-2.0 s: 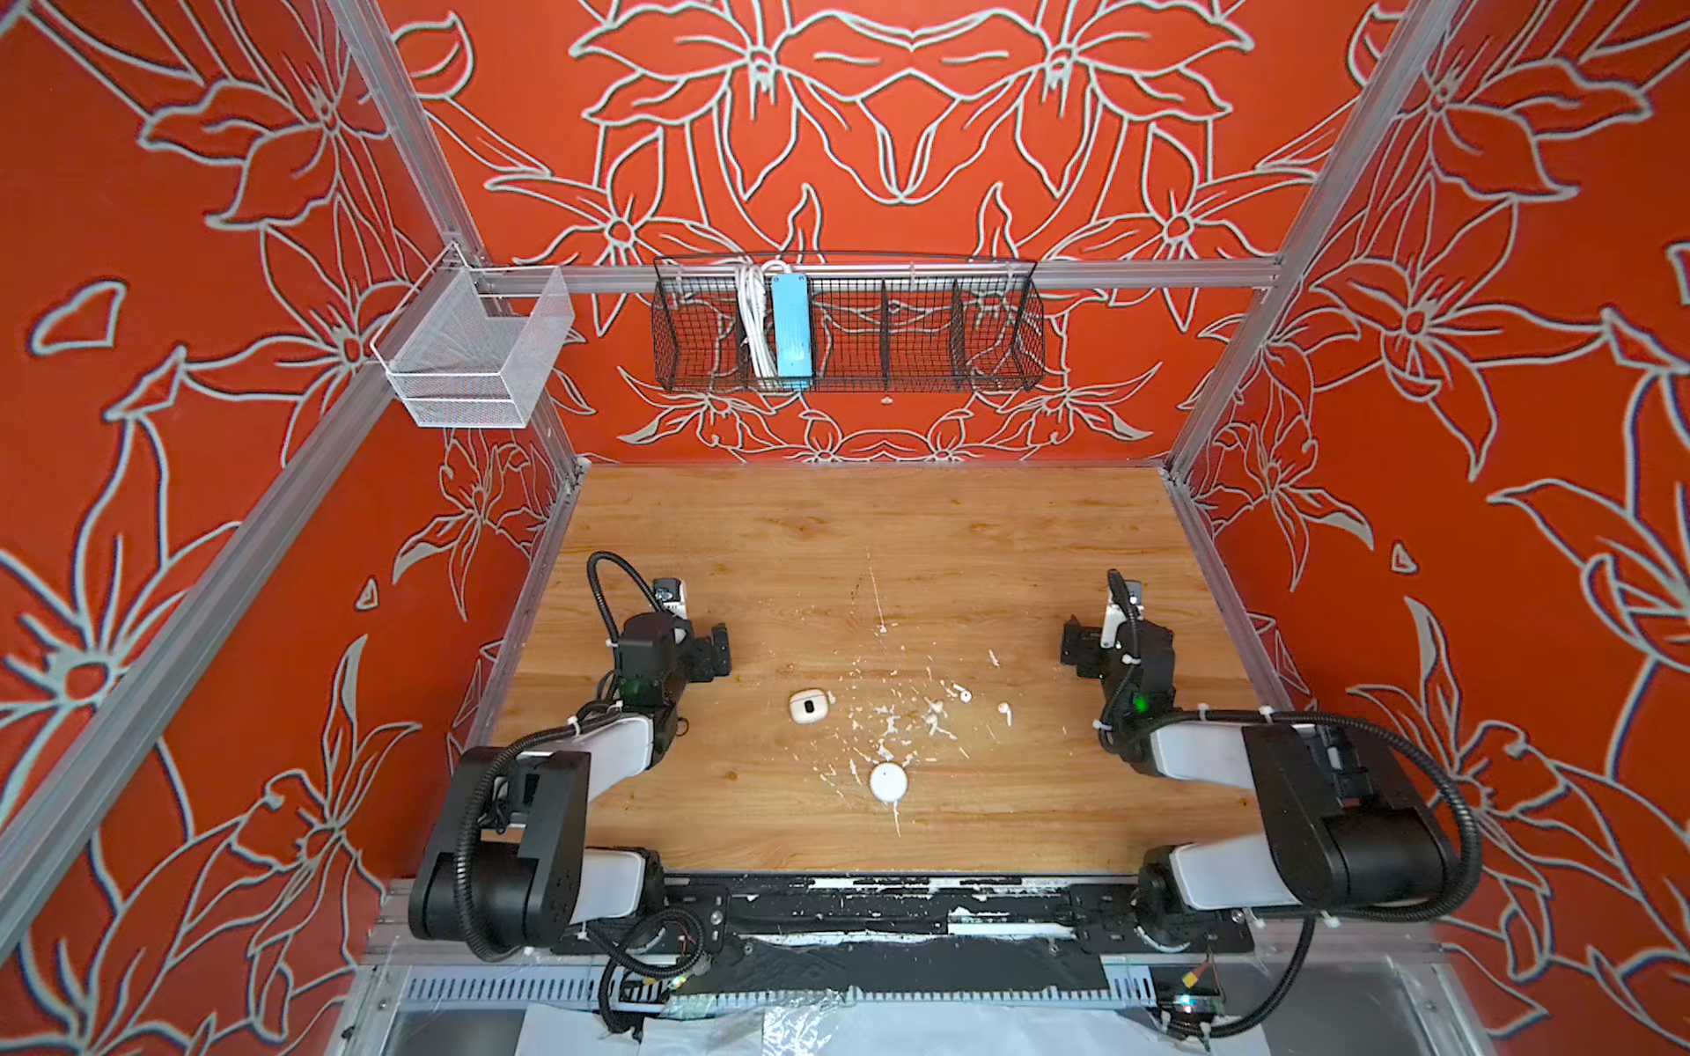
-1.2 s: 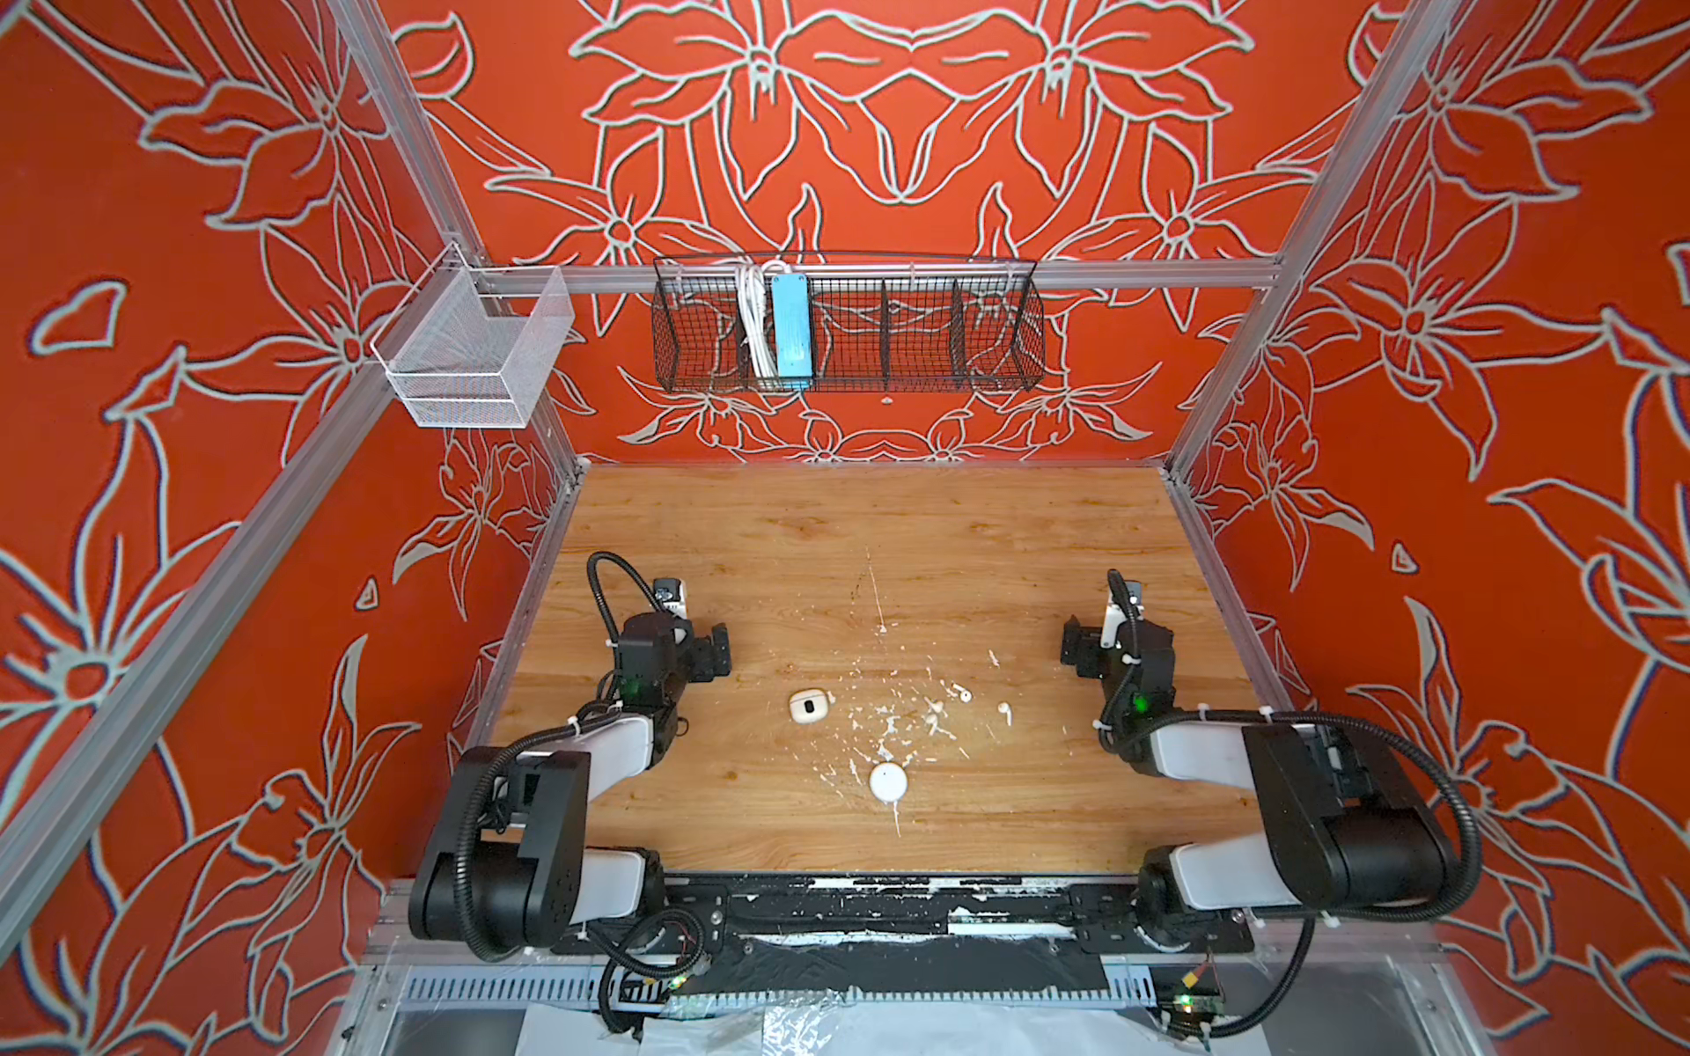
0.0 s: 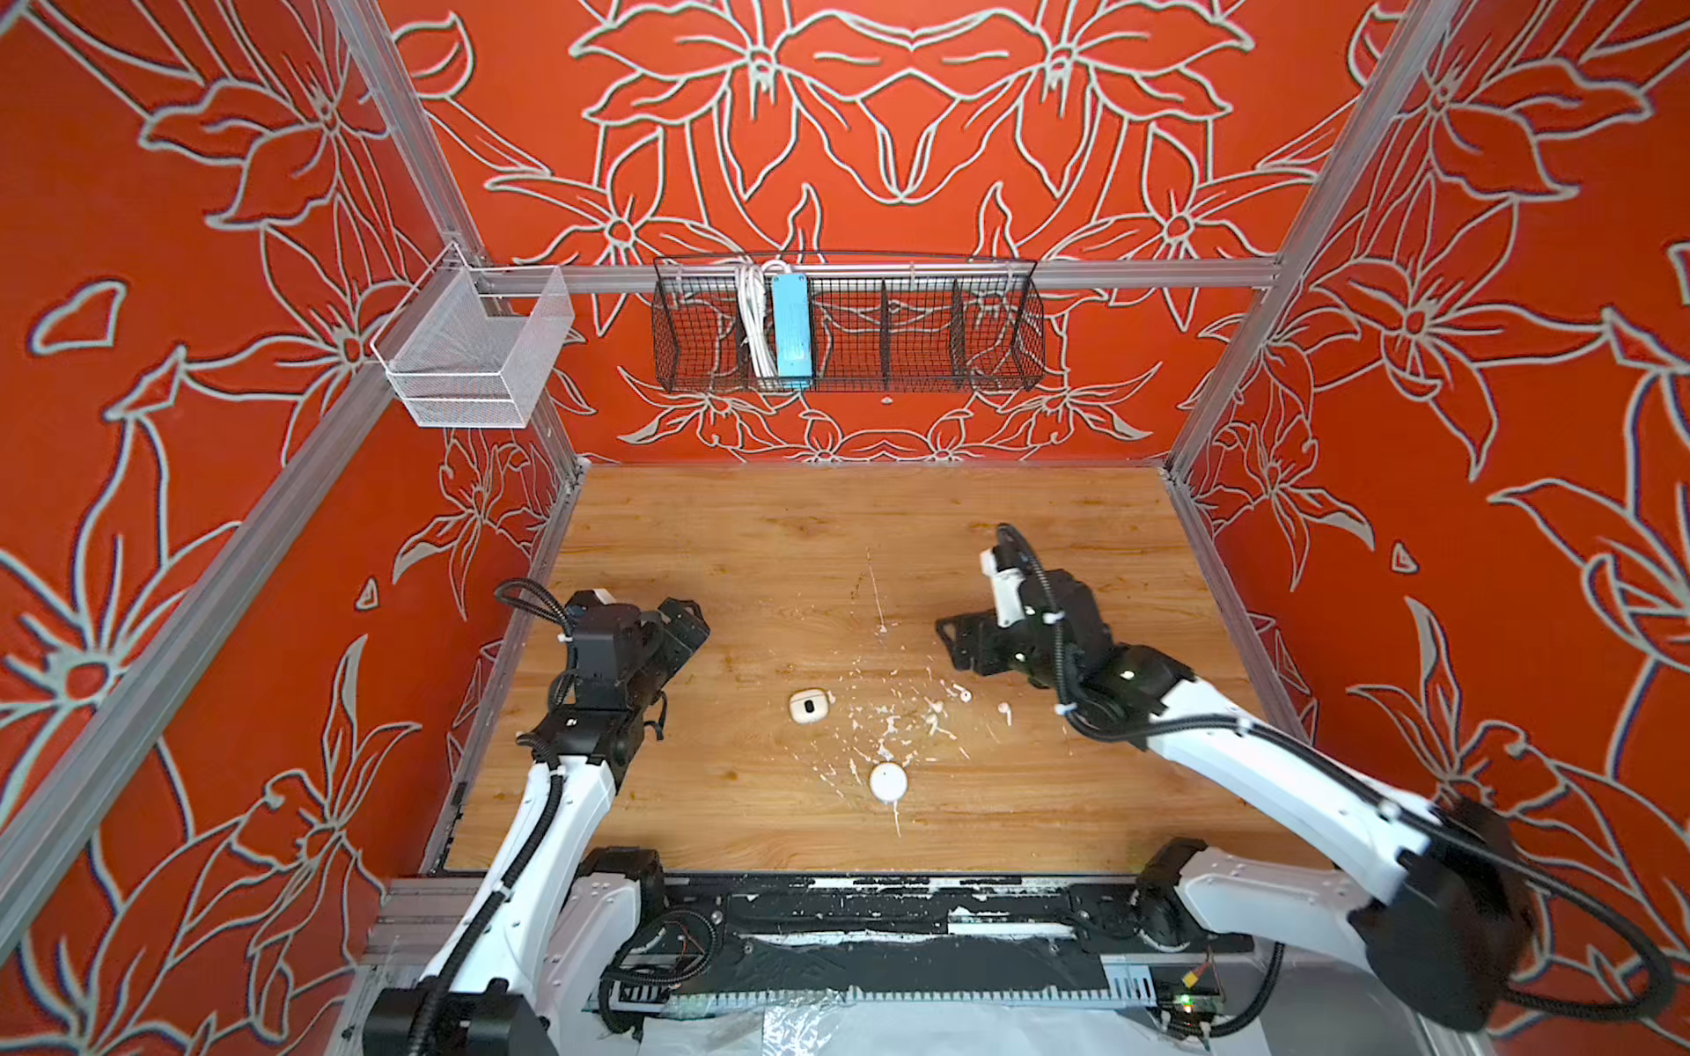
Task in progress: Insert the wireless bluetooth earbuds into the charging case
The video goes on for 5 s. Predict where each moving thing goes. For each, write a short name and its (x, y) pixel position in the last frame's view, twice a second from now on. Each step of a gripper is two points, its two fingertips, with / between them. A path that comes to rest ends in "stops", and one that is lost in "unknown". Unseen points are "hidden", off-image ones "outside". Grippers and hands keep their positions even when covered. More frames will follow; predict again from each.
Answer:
left gripper: (686, 607)/(705, 634) (683, 612)/(702, 640) (680, 617)/(699, 646) (679, 620)/(697, 649) (679, 620)/(697, 649) (679, 620)/(697, 649) (679, 620)/(697, 649) (681, 620)/(697, 649) (766, 594)/(760, 628) (808, 612)/(804, 640) (850, 629)/(848, 651)
right gripper: (953, 663)/(940, 628) (897, 687)/(880, 660) (842, 711)/(820, 691) (804, 737)/(781, 722) (807, 752)/(781, 737) (810, 755)/(784, 739) (805, 750)/(784, 737) (805, 747)/(784, 734) (855, 729)/(837, 710) (869, 712)/(859, 694) (882, 695)/(881, 678)

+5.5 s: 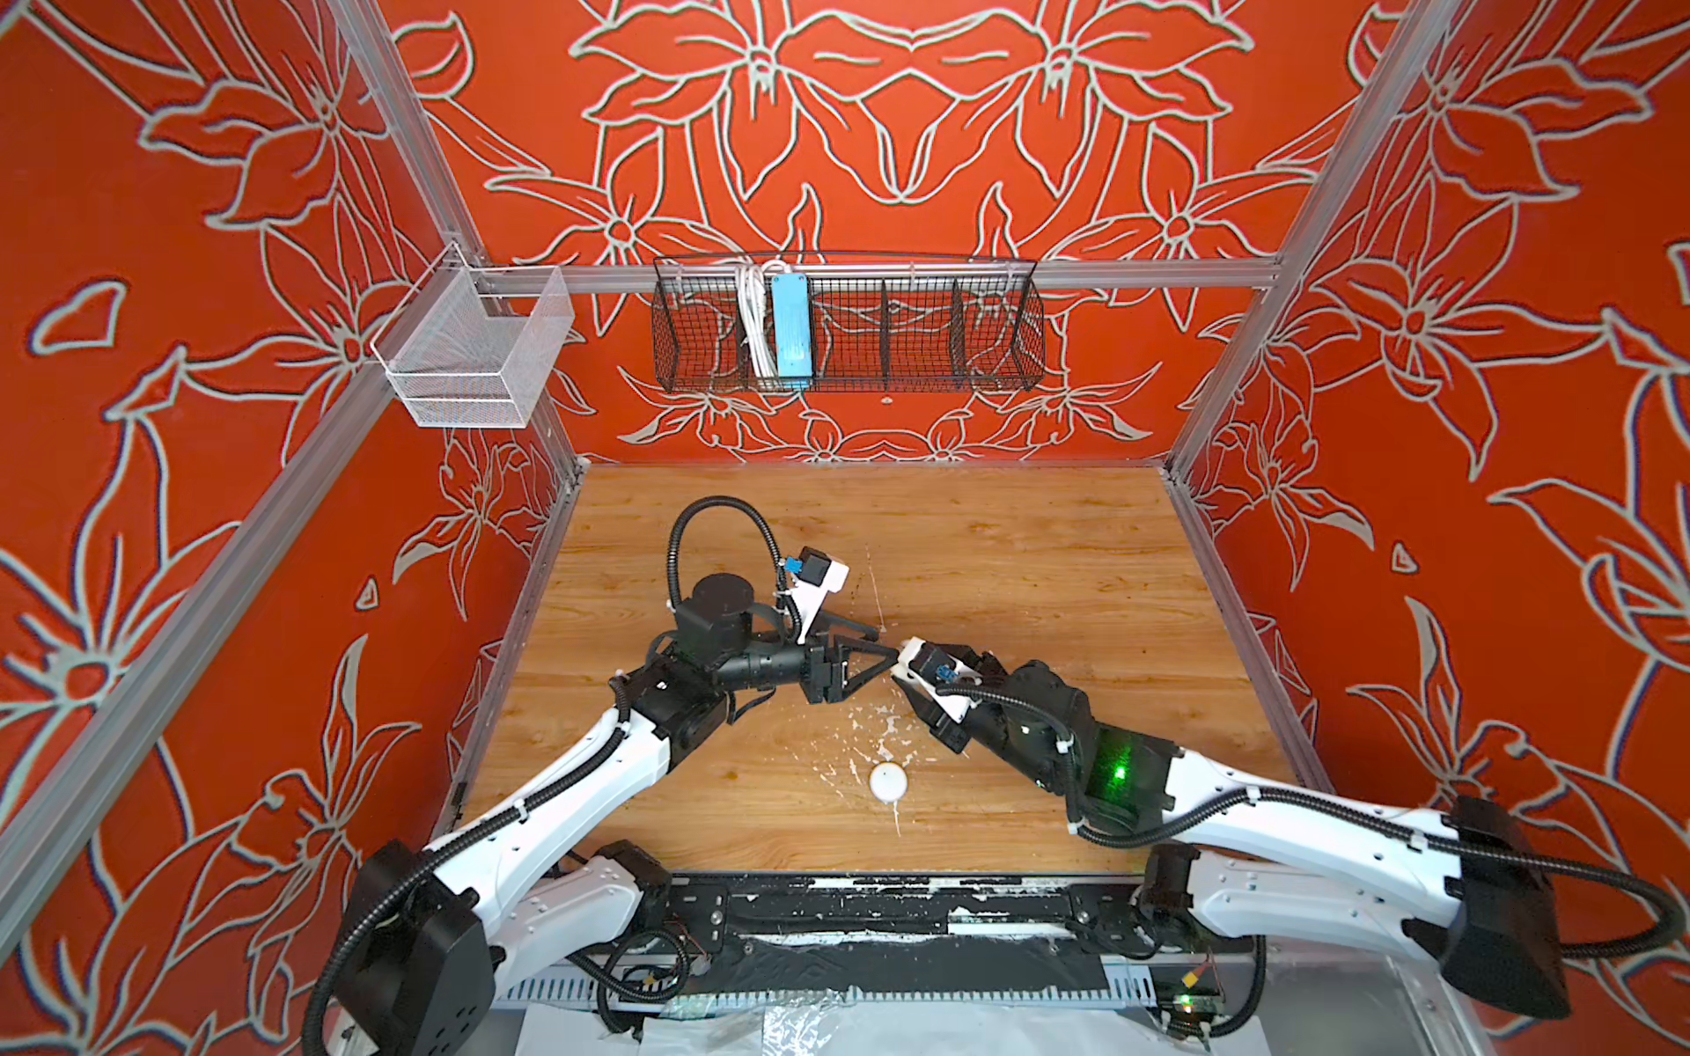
white earbud charging case: hidden hidden hidden hidden hidden hidden hidden (840, 684) (858, 678) (870, 691) (880, 711)
left gripper: (892, 647)/(892, 663) (912, 651)/(910, 680) (916, 650)/(916, 675) (917, 650)/(917, 673) (924, 655)/(924, 671) (927, 657)/(927, 673) (927, 657)/(927, 671) (848, 677)/(861, 693) (850, 675)/(866, 691) (862, 685)/(876, 704) (873, 702)/(885, 724)
right gripper: (895, 678)/(903, 663) (902, 678)/(910, 663) (909, 674)/(917, 658) (912, 674)/(919, 657) (916, 676)/(924, 657) (914, 676)/(924, 657) (911, 689)/(945, 634) (926, 663)/(987, 620) (948, 694)/(1009, 637) (933, 720)/(984, 655) (914, 740)/(955, 665)

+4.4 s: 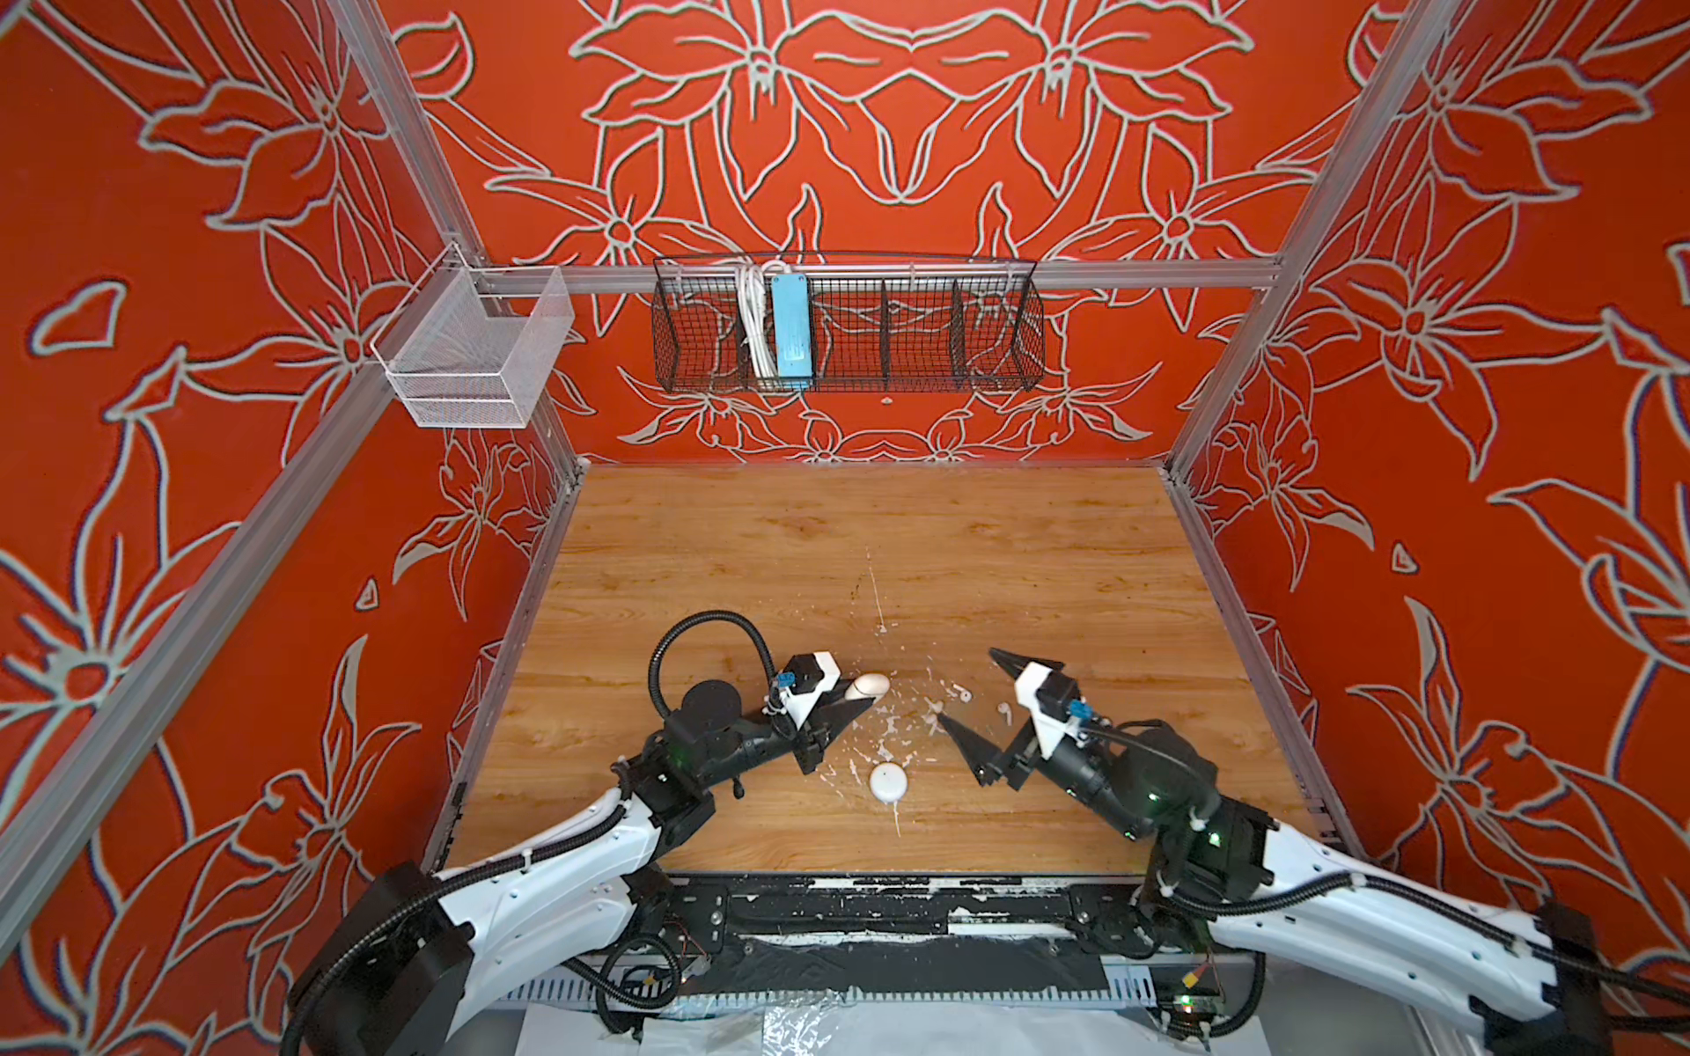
white earbud charging case: (869, 686) (877, 708) (895, 723) (897, 729) (896, 725) (895, 723) (891, 730) (896, 750) stops
left gripper: (861, 681)/(874, 700) (869, 700)/(882, 721) (887, 713)/(895, 739) (889, 718)/(897, 745) (888, 715)/(898, 741) (887, 713)/(898, 739) (885, 721)/(894, 746) (891, 738)/(895, 764) stops
right gripper: (937, 715)/(990, 652) (916, 739)/(959, 665) (903, 742)/(940, 665) (899, 744)/(934, 667) (900, 737)/(940, 662) (915, 723)/(962, 654) (910, 744)/(937, 686) (908, 771)/(919, 720) (904, 776)/(910, 739) stops

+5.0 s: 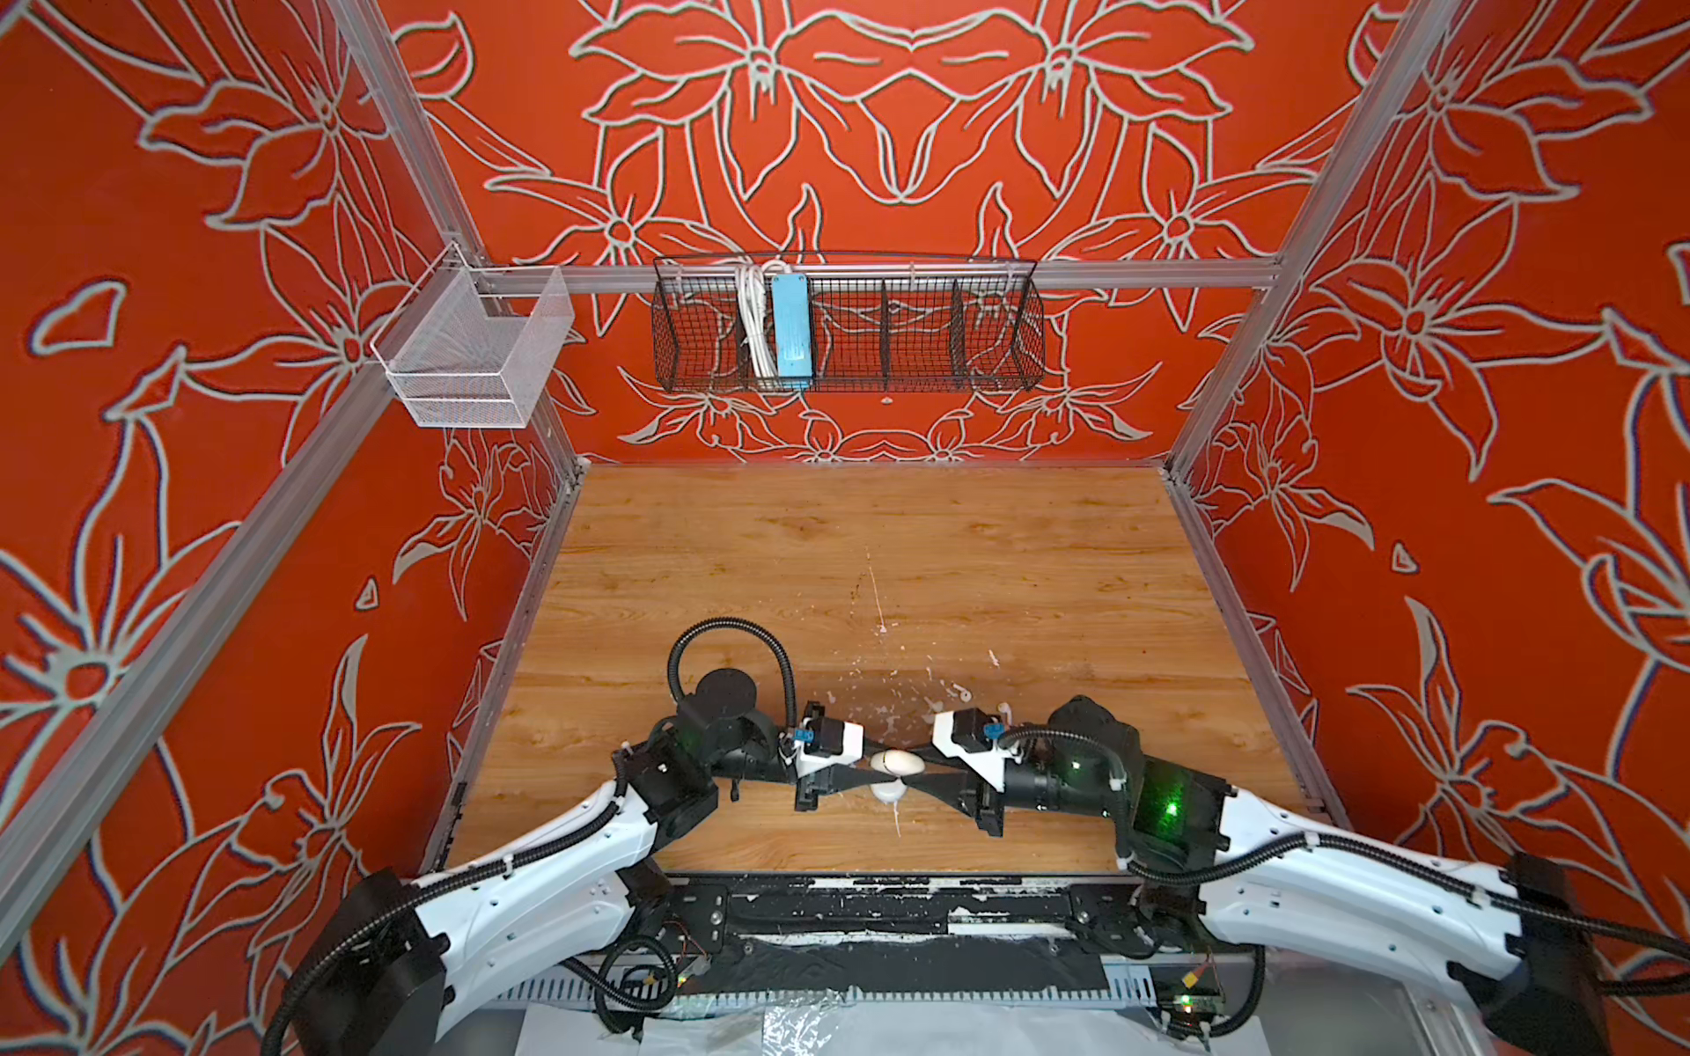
white earbud charging case: (898, 763) (896, 765) (880, 737) (861, 702) (853, 688) (842, 683) stops
left gripper: (892, 747)/(895, 776) (890, 752)/(895, 781) (874, 728)/(883, 755) (854, 698)/(867, 721) (843, 688)/(859, 707) (831, 685)/(849, 704) stops
right gripper: (900, 779)/(906, 747) (907, 759)/(917, 725) (925, 737)/(930, 702) (946, 714)/(943, 679) (945, 699)/(934, 664) (933, 738)/(920, 706) (932, 751)/(919, 727) (930, 751)/(919, 735) stops

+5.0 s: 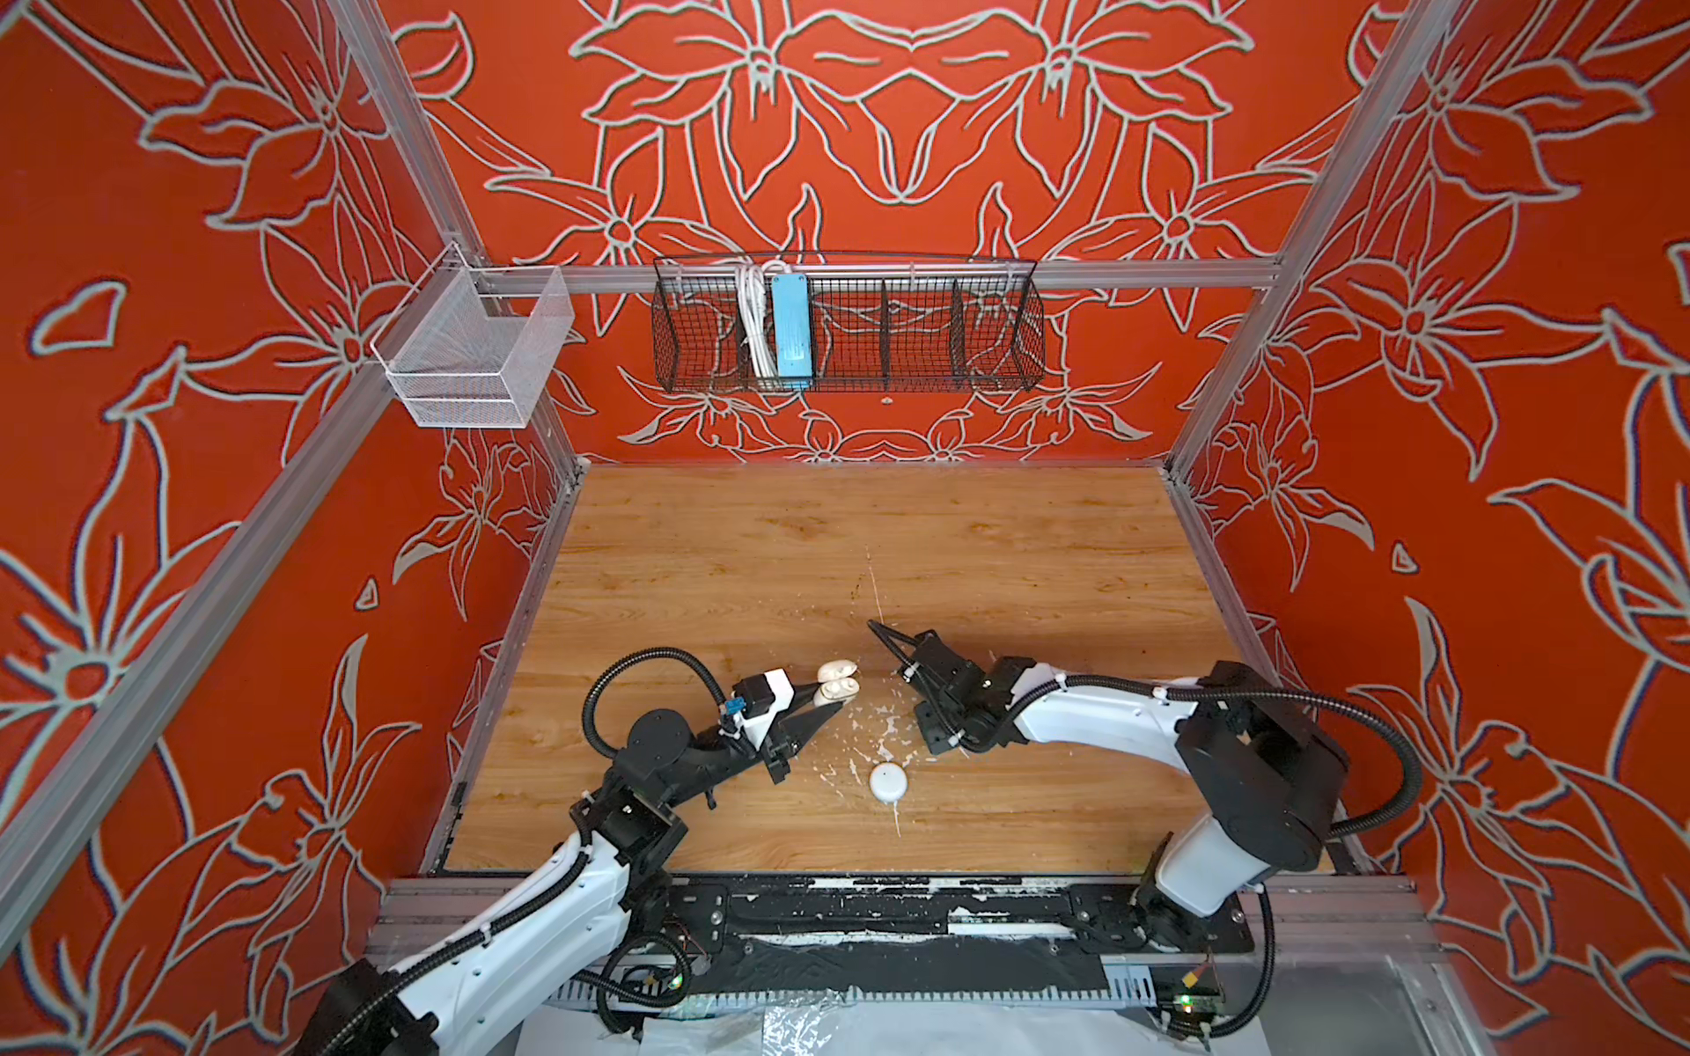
white earbud charging case: (837, 681) (837, 684) (837, 683) (836, 682) (834, 682) (829, 685) (831, 701) (837, 715) stops
white wireless earbud: hidden hidden hidden hidden hidden (885, 657) (863, 676) (860, 700) stops
left gripper: (827, 684)/(845, 702) (827, 686)/(845, 705) (826, 686)/(845, 705) (825, 686)/(843, 703) (823, 687)/(841, 703) (820, 688)/(836, 706) (822, 703)/(840, 722) (827, 718)/(842, 739) stops
right gripper: (932, 750)/(927, 742) (932, 745)/(927, 737) (932, 740)/(927, 732) (931, 719)/(925, 710) (924, 697)/(920, 687) (894, 673)/(899, 662) (860, 682)/(868, 671) (855, 705)/(863, 694) stops

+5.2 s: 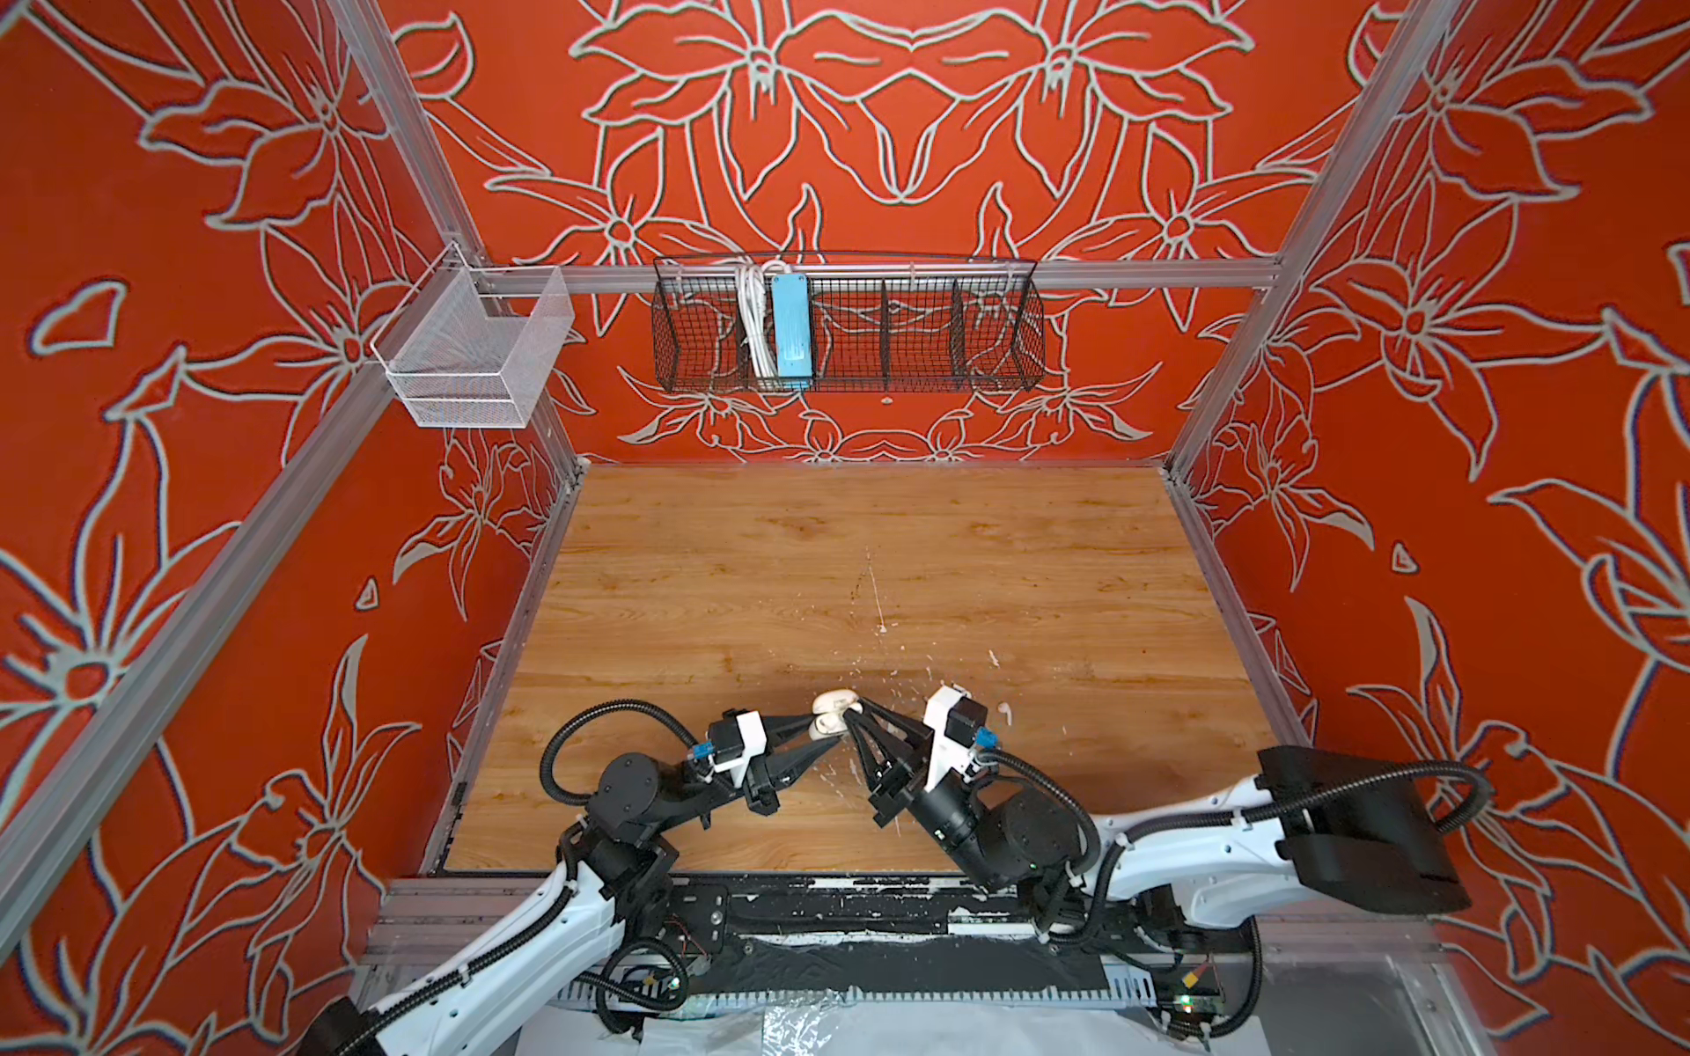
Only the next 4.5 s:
white earbud charging case: (832, 713) (829, 710) (829, 709) (828, 708) (825, 708) (830, 708) (841, 709) (853, 724) stops
white wireless earbud: (848, 705) (845, 705) (848, 700) (846, 702) (843, 708) (847, 711) (854, 714) (866, 729) (870, 737) (874, 742)
right gripper: (845, 710)/(855, 700) (840, 710)/(853, 697) (842, 705)/(855, 694) (841, 708)/(854, 696) (837, 718)/(853, 701) (851, 713)/(875, 696) (898, 685)/(922, 668) (869, 776)/(885, 739) (879, 766)/(895, 735) (882, 758)/(895, 734)

